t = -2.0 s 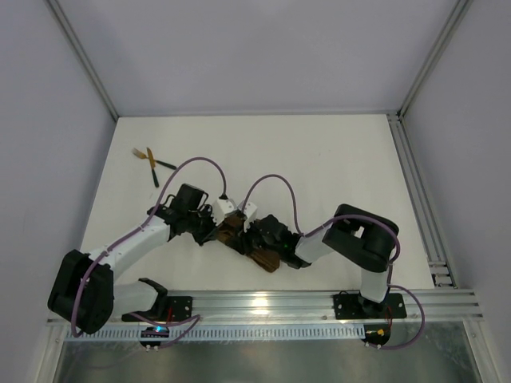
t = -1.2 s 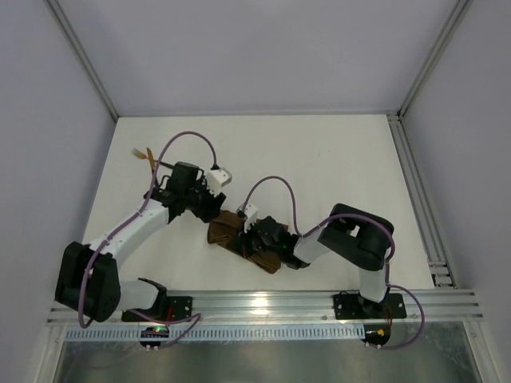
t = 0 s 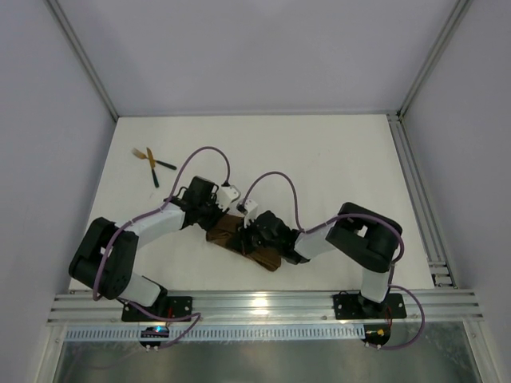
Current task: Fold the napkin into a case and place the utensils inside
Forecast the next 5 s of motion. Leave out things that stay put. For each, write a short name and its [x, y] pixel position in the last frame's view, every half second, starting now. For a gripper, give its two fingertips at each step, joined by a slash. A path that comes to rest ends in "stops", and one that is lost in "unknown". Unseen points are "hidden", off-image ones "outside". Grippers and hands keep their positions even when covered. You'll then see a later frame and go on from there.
brown cloth napkin: [245, 241] [244, 236] [244, 235] [244, 233] [244, 232] [245, 232] [247, 232] [247, 231] stops
robot's left gripper: [213, 220]/[216, 224] [213, 220]/[216, 223] [209, 216]/[215, 223] [205, 204]/[213, 212] [209, 211]/[216, 221] [209, 208]/[210, 210] [213, 215]/[214, 215] [215, 217]/[215, 217] [212, 215]/[216, 219] [215, 205]/[222, 218] [220, 210]/[222, 214]
robot's right gripper: [227, 243]/[227, 243] [228, 230]/[228, 230] [230, 225]/[230, 225] [229, 226]/[229, 226] [228, 227]/[228, 227] [229, 227]/[229, 227] [230, 227]/[230, 227] [233, 226]/[234, 226] stops

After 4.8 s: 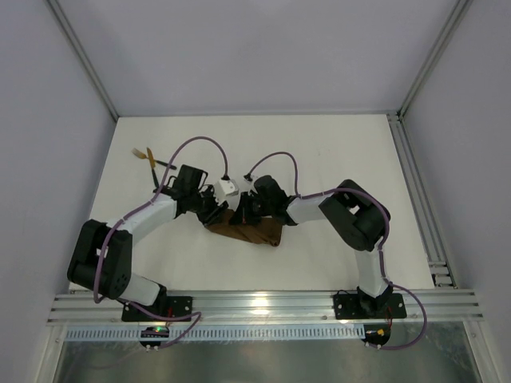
robot's left gripper: [218, 213]/[222, 221] [221, 213]/[221, 213] [222, 216]/[222, 216] [222, 215]/[223, 215] [215, 202]/[218, 205] [216, 211]/[220, 216] [216, 202]/[221, 211] [219, 205]/[219, 205] [217, 210]/[217, 210] stops
robot's right gripper: [231, 223]/[231, 223] [228, 224]/[237, 221] [226, 222]/[236, 215] [227, 218]/[228, 218] [230, 220]/[230, 220] [231, 220]/[231, 220] [231, 221]/[231, 221] [232, 220]/[232, 220] [230, 219]/[230, 219] [228, 212]/[228, 212] [228, 212]/[228, 212]

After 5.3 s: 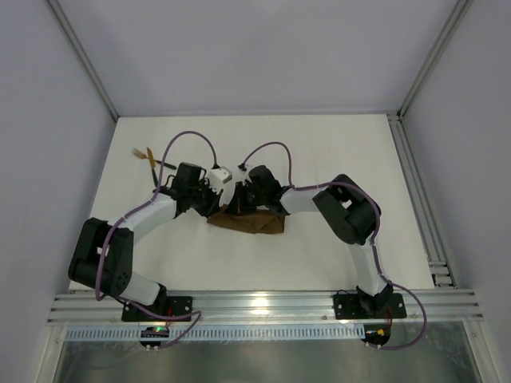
robot's left gripper: [219, 210]/[219, 210] [215, 208]/[219, 212] [221, 213]/[223, 216] [221, 213]/[223, 215] [221, 213]/[223, 214] [221, 213]/[223, 215] [217, 195]/[221, 199] [207, 202]/[212, 207] [214, 205]/[214, 205] [218, 202]/[218, 202] [220, 207]/[220, 207]
robot's right gripper: [228, 212]/[228, 212] [228, 212]/[228, 212] [228, 211]/[228, 211] [226, 209]/[230, 209] [230, 204]/[238, 203] [226, 207]/[227, 207] stops

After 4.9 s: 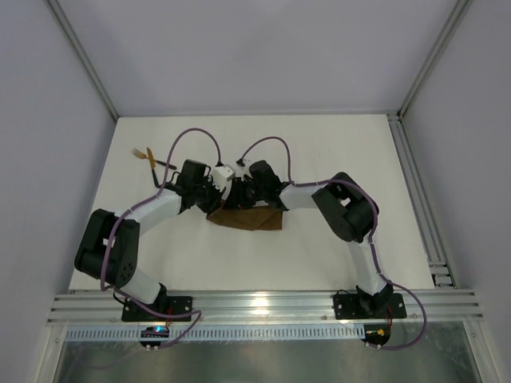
robot's right gripper: [224, 208]/[228, 207] [226, 207]/[226, 207] [225, 206]/[225, 206] [225, 207]/[225, 207] [225, 209]/[225, 209] [229, 201]/[234, 200] [233, 207]/[239, 206] [231, 204]/[233, 204] [228, 200]/[228, 200] [219, 210]/[219, 210] [221, 209]/[221, 209]

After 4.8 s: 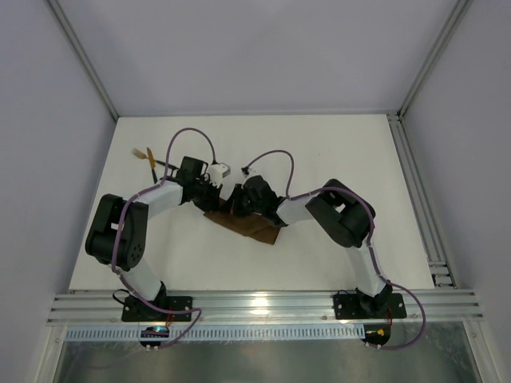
robot's left gripper: [219, 209]/[219, 209] [217, 202]/[219, 204] [207, 196]/[211, 200] [210, 196]/[212, 199] [214, 200]/[214, 200] [216, 201]/[216, 201] [217, 201]/[217, 201] [219, 205]/[219, 205] [218, 206]/[218, 206] stops

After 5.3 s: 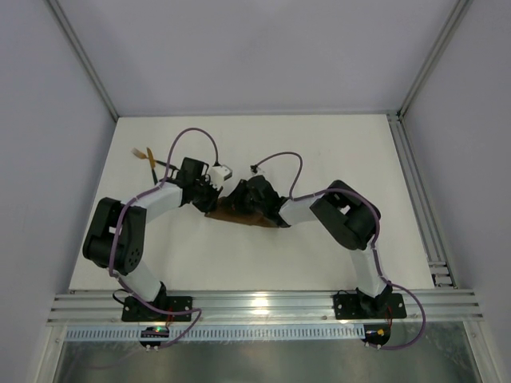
brown cloth napkin: [243, 213] [242, 213] [240, 212] [240, 211] [239, 206] stops
robot's left gripper: [216, 209]/[216, 209] [216, 209]/[216, 209] [212, 207]/[212, 207] [214, 208]/[214, 208] [213, 204]/[213, 204] [209, 198]/[209, 198] [212, 200]/[212, 200] [206, 205]/[212, 211] [202, 191]/[208, 196] [203, 197]/[206, 199] [210, 196]/[210, 196]
robot's right gripper: [222, 203]/[224, 204] [217, 200]/[220, 201] [221, 206]/[221, 206] [217, 204]/[217, 204] [212, 203]/[212, 203] [212, 203]/[212, 203] [207, 203]/[207, 203] [211, 202]/[211, 202] stops

